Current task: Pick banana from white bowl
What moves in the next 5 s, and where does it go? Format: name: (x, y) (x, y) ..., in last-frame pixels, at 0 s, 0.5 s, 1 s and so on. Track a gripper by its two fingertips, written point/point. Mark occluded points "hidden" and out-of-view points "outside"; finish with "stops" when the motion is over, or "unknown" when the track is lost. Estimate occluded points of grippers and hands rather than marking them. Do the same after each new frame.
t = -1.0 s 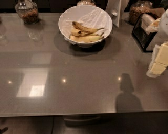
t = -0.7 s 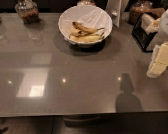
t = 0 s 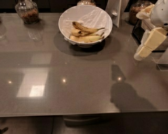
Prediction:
robot gripper: (137, 58)/(137, 16) (123, 42)/(125, 4) (108, 30)/(112, 0) (106, 30)/(111, 0) (103, 30)/(106, 3) (97, 29)/(98, 9) (92, 29)/(90, 14) (90, 31)/(88, 17) (88, 34)/(86, 21) (86, 35)/(84, 23) (84, 34)/(83, 25)

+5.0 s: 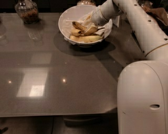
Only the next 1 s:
brown-spotted banana: (86, 29) (86, 27) (87, 25)
robot gripper: (84, 34)/(83, 25) (85, 32)/(83, 24) (86, 30)/(84, 23)

